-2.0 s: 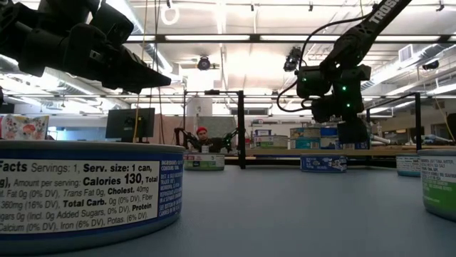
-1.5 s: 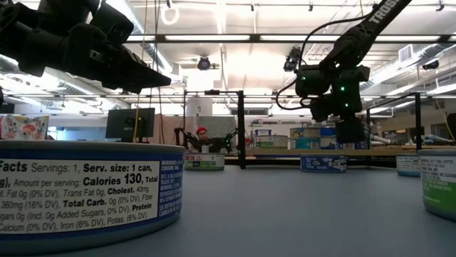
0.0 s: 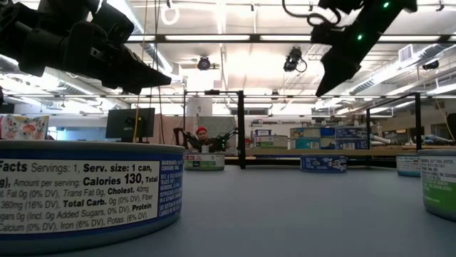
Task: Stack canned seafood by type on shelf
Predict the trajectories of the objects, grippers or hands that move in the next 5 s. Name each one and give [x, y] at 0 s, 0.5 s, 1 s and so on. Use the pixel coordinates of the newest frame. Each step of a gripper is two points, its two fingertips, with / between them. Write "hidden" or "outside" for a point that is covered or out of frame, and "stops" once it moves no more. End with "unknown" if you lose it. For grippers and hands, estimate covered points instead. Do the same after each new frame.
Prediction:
green tuna can: [442, 183] [442, 183] [442, 183] [418, 183] [356, 176] [306, 169] [291, 167] [291, 167] [291, 167] [277, 167] [262, 168]
robot's left gripper: [169, 80]/[169, 80] [168, 81]/[168, 81] [168, 81]/[168, 81] [168, 81]/[168, 81] [168, 81]/[168, 81] [168, 79]/[168, 79] [172, 65]/[172, 64] [200, 81]/[200, 81] [220, 96]/[220, 96] [218, 103]/[218, 103] [221, 90]/[221, 90]
robot's right gripper: [317, 96]/[317, 95] [329, 53]/[329, 54] [451, 91]/[449, 92] outside [353, 154]/[353, 155] [292, 151]/[292, 151] [265, 125]/[265, 125] [302, 131]/[302, 131] [316, 144]/[316, 144] [324, 156]/[324, 156] [285, 138]/[286, 139]

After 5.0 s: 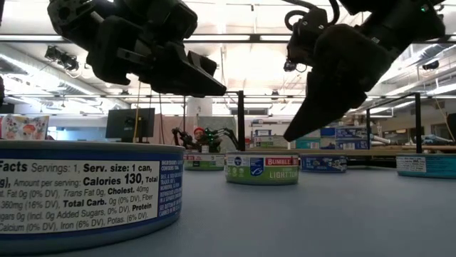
green tuna can: [262, 168] [262, 168] [262, 168] [266, 167] [258, 157] [254, 153] [251, 149] [255, 147] [267, 147] stops
robot's left gripper: [221, 90]/[221, 90] [224, 108]/[217, 108] [238, 149]/[229, 154] [242, 156]/[239, 159] [246, 137]/[246, 137] [246, 118]/[246, 118] [250, 105]/[250, 105] [247, 105]/[247, 105] [239, 103]/[239, 103] [220, 92]/[220, 92] [194, 92]/[194, 92]
robot's right gripper: [285, 138]/[286, 139] [304, 144]/[304, 143] [317, 158]/[317, 158] [313, 155]/[313, 155] [317, 156]/[317, 156] [317, 155]/[317, 155] [316, 154]/[315, 154] [314, 152]/[314, 151] [313, 151]/[312, 150] [275, 97]/[278, 97] [261, 111]/[266, 112]

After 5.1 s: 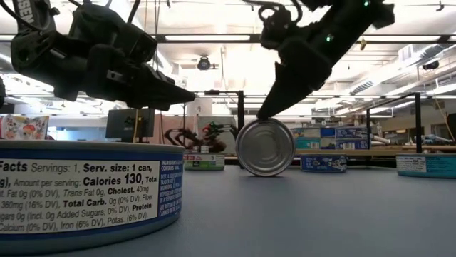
green tuna can: [265, 147] [265, 147] [263, 134] [278, 94] [281, 89] [271, 114] [267, 126] [267, 126] [267, 127] stops
robot's right gripper: [260, 118]/[264, 117] [260, 133]/[262, 130] [256, 122]/[256, 120] [283, 76]/[282, 70] [276, 88]/[275, 80] [268, 117]/[268, 109] [265, 126]/[264, 115] [264, 127]/[264, 115] [264, 130]/[266, 118] [261, 126]/[263, 117] [263, 128]/[265, 120]

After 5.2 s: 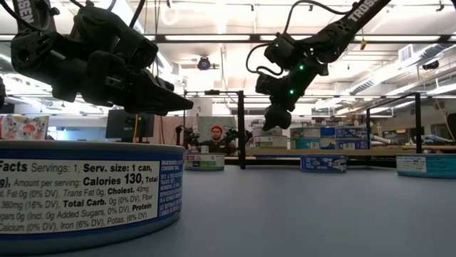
robot's left gripper: [190, 104]/[190, 104] [189, 106]/[189, 106] [189, 106]/[189, 106] [190, 105]/[190, 105] [188, 104]/[188, 104] [179, 98]/[179, 98] [164, 96]/[164, 96] [150, 114]/[150, 114] [113, 142]/[112, 143] [103, 145]/[101, 147] [100, 154]/[98, 159]
robot's right gripper: [263, 129]/[266, 121] [265, 113]/[266, 112] [268, 124]/[268, 124] [271, 129]/[271, 129] [271, 129]/[271, 129] [272, 136]/[273, 136] [272, 125]/[272, 125] [266, 111]/[266, 111] [267, 108]/[267, 108] [271, 105]/[271, 105] [270, 104]/[271, 104]

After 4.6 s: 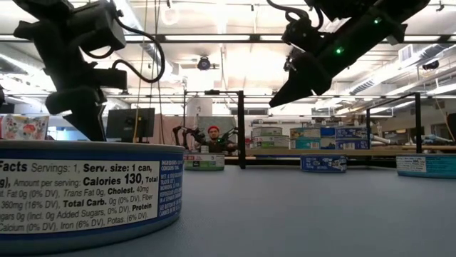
robot's left gripper: [104, 145]/[103, 147] [100, 156]/[98, 161] [100, 158]/[98, 161] [110, 151]/[110, 152] [115, 140]/[115, 141] [108, 153]/[108, 153] [124, 155]/[124, 155] [127, 135]/[126, 135] [104, 138]/[104, 138] [104, 154]/[104, 154] [126, 152]/[126, 152]
robot's right gripper: [271, 104]/[271, 104] [270, 104]/[271, 104] [270, 103]/[270, 103] [270, 102]/[270, 102] [272, 98]/[272, 98] [273, 100]/[273, 100] [276, 95]/[276, 95] [278, 87]/[278, 87] [278, 85]/[278, 85] [271, 79]/[271, 79] [250, 94]/[250, 94]

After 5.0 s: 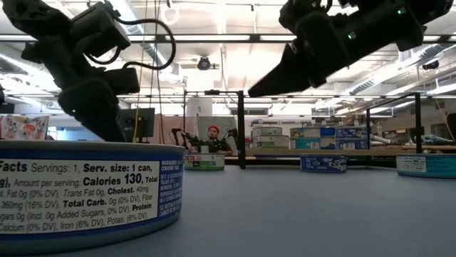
robot's left gripper: [126, 152]/[126, 152] [152, 153]/[152, 153] [119, 153]/[118, 153] [129, 148]/[129, 148] [148, 134]/[147, 134] [122, 144]/[122, 144] [116, 144]/[116, 144] [142, 148]/[142, 148] [176, 117]/[176, 117] [162, 106]/[161, 106] [149, 102]/[149, 102]
robot's right gripper: [250, 94]/[250, 94] [246, 85]/[246, 85] [245, 81]/[245, 81] [245, 80]/[245, 80] [245, 79]/[245, 80] [245, 78]/[245, 79] [244, 77]/[244, 78] [232, 59]/[232, 60] [229, 57]/[229, 58] [200, 59]/[201, 60] [177, 95]/[179, 95]

